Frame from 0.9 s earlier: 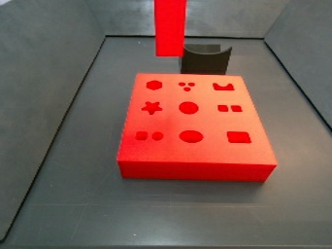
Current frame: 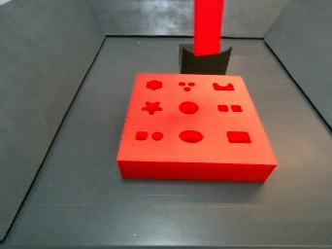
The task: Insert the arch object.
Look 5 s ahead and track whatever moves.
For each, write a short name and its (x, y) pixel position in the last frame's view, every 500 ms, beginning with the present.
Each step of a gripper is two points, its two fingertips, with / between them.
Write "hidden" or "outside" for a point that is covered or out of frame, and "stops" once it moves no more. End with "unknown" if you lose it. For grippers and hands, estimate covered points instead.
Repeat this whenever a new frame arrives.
red arch peg: (209, 13) (228, 19) (236, 28) (236, 32) (232, 34) (228, 45) (231, 48) (233, 50) (226, 59) (222, 71) (221, 75)
gripper: outside outside outside (250, 2)/(225, 5) (246, 4)/(222, 7) (241, 23)/(218, 25) (245, 25)/(223, 27) (247, 25)/(225, 27) (238, 35)/(217, 36) (234, 53)/(213, 54) (234, 54)/(213, 55)

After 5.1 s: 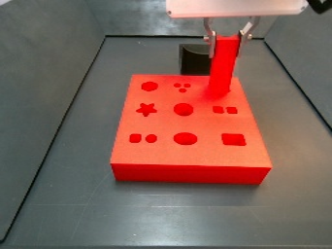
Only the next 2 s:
red block with shaped holes: (187, 126) (187, 125) (186, 125) (183, 123) (182, 121)
gripper: (234, 56)/(214, 56) (237, 57)/(216, 57) (238, 58)/(217, 57) (237, 58)/(216, 56) (241, 59)/(220, 56)

